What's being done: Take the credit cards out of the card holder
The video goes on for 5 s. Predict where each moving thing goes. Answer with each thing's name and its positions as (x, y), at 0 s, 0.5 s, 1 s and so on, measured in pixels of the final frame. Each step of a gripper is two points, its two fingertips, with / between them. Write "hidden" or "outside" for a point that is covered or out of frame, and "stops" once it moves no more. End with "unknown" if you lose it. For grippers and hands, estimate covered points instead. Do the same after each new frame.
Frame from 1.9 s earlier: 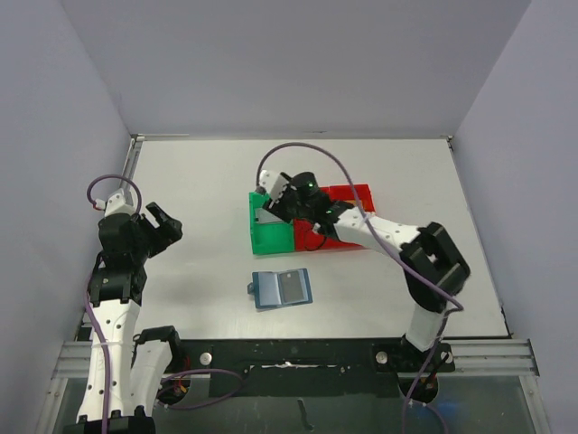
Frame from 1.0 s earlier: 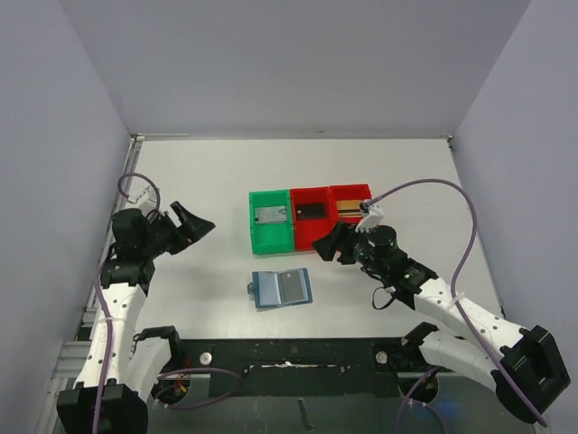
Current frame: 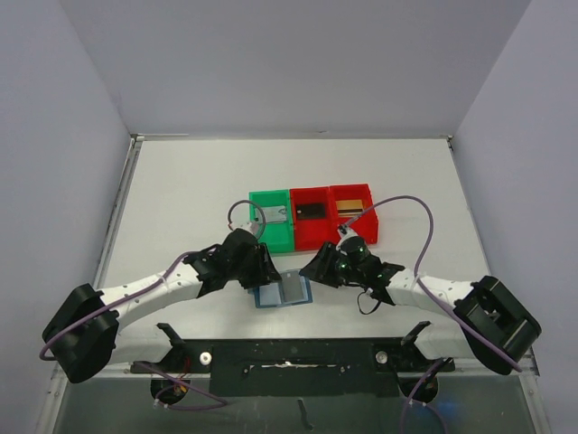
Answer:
black credit card: (291, 287) (290, 287) (289, 287) (289, 288) (288, 286) (287, 285) (281, 285) (277, 286) stops
robot's left gripper: (271, 281)/(280, 279) (257, 286)/(269, 283) (254, 297)/(263, 295) (257, 298)/(261, 297) (258, 299)/(260, 298) (260, 298)/(262, 298) (266, 295)/(268, 295) (258, 292)/(264, 290) (264, 285)/(272, 283) (262, 293)/(265, 292) (258, 294)/(261, 293)
robot's right gripper: (300, 273)/(307, 277) (293, 275)/(298, 278) (294, 280)/(299, 282) (292, 281)/(295, 282) (289, 277)/(292, 278) (287, 274)/(290, 276) (284, 278)/(286, 280) (287, 277)/(290, 279) (288, 279)/(292, 281) (281, 277)/(285, 279) (286, 282)/(291, 283)

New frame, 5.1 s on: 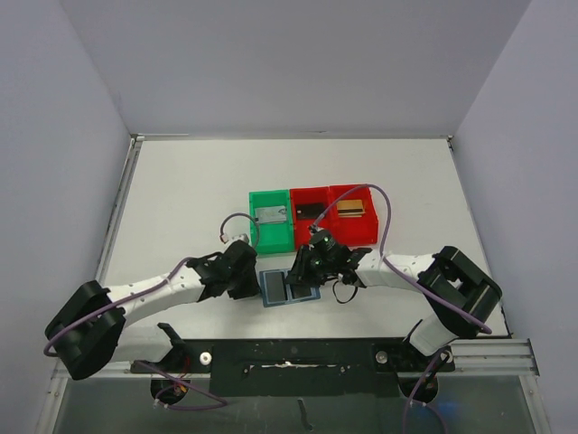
robot's left gripper: (256, 293)/(260, 292) (263, 282)/(269, 280) (265, 290)/(266, 290) (265, 290)/(266, 290) (265, 290)/(266, 290) (266, 290)/(266, 290) (266, 290)/(266, 290) (264, 288)/(269, 287) (274, 293)/(276, 292) stops

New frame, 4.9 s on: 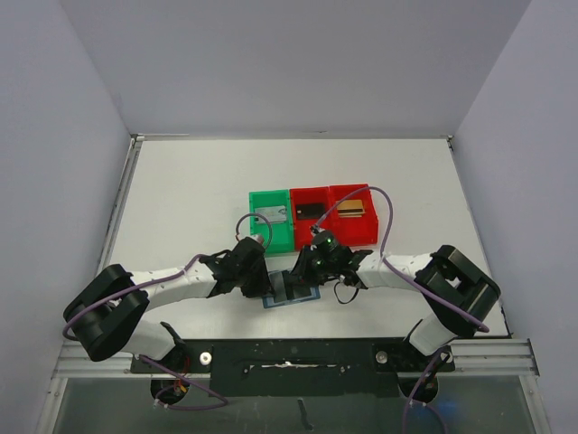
black credit card: (282, 287) (287, 286) (291, 286) (288, 286) (285, 286) (284, 285) (288, 280) (301, 268) (315, 260) (331, 254) (345, 239)
robot's left gripper: (274, 294)/(275, 294) (275, 294)/(275, 294) (275, 294)/(275, 294) (275, 294)/(275, 294) (275, 294)/(275, 294) (275, 294)/(275, 294) (275, 294)/(275, 294) (271, 293)/(273, 293) (287, 271)/(292, 270) (275, 288)/(280, 287) (269, 277)/(277, 276)
robot's right gripper: (287, 282)/(288, 282) (293, 281)/(294, 281) (283, 273)/(298, 281) (288, 273)/(302, 280) (283, 279)/(289, 282) (282, 282)/(285, 283) (285, 282)/(285, 282) (300, 267)/(300, 267) (318, 259)/(318, 259) (329, 256)/(329, 256) (349, 241)/(349, 241)

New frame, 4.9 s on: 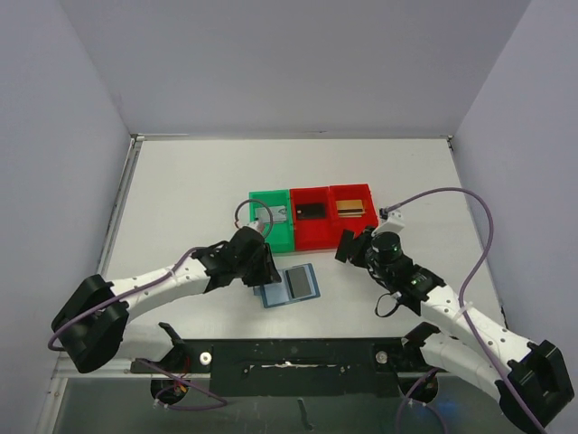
black credit card: (346, 246) (341, 223) (320, 214) hidden hidden hidden hidden hidden hidden hidden hidden
robot's left gripper: (274, 281)/(280, 280) (226, 252)/(243, 247) (186, 239)/(208, 232) stops
robot's right gripper: (345, 245)/(345, 245) (344, 227)/(344, 227) (318, 211)/(318, 211) (313, 205)/(313, 205) (311, 208)/(311, 208) (311, 208)/(311, 208) (310, 210)/(310, 207) (309, 210)/(310, 202) (310, 215)/(312, 205) (307, 207)/(311, 197) (284, 199)/(288, 194)

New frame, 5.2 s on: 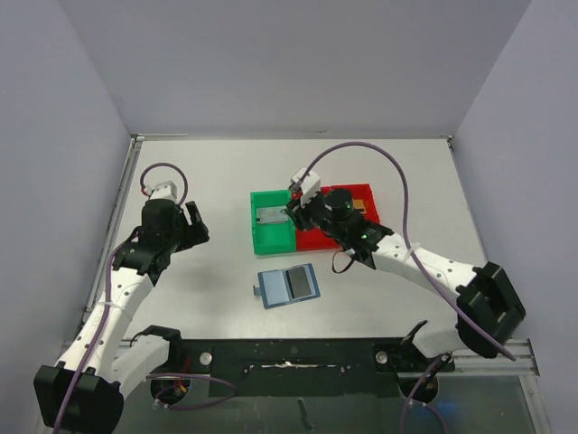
robot's left gripper: (184, 236)/(206, 229) (198, 234)/(219, 230) (250, 245)/(265, 242) (277, 270)/(288, 266) (283, 280)/(289, 277) (286, 280)/(292, 277) (284, 288)/(290, 284) (287, 287)/(290, 285) (289, 286)/(289, 286) (288, 286)/(288, 286) (284, 286)/(288, 284)
robot's right gripper: (287, 208)/(294, 201) (301, 232)/(325, 226) (312, 272)/(326, 279) (306, 266)/(316, 272) (301, 273)/(306, 276) stops

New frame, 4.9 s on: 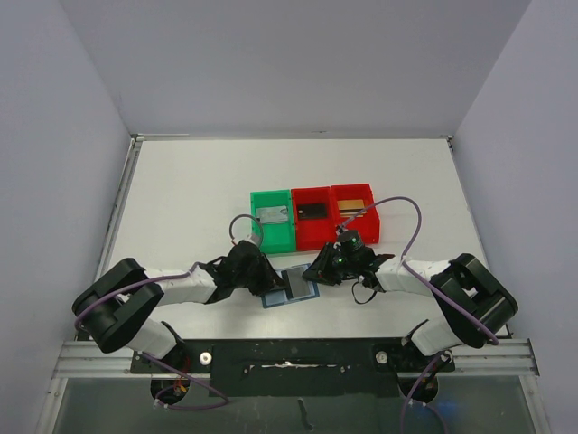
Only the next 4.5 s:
black credit card: (294, 283) (294, 283) (293, 284) (291, 284) (287, 285) (283, 286) (283, 286) (282, 286) (275, 287) (268, 288)
robot's left gripper: (284, 287)/(286, 286) (285, 286)/(289, 284) (286, 286)/(286, 286) (282, 286)/(282, 286) (280, 286)/(280, 286) (276, 288)/(276, 288) (276, 288)/(279, 286) (278, 288)/(283, 284) (277, 288)/(277, 288) (265, 287)/(265, 287)
robot's right gripper: (303, 276)/(306, 277) (303, 276)/(306, 278) (304, 276)/(306, 277) (303, 275)/(306, 277) (295, 278)/(298, 280) (294, 277)/(298, 279) (289, 279)/(292, 281) (288, 279)/(291, 281) (288, 280)/(292, 281) (294, 273)/(301, 276)

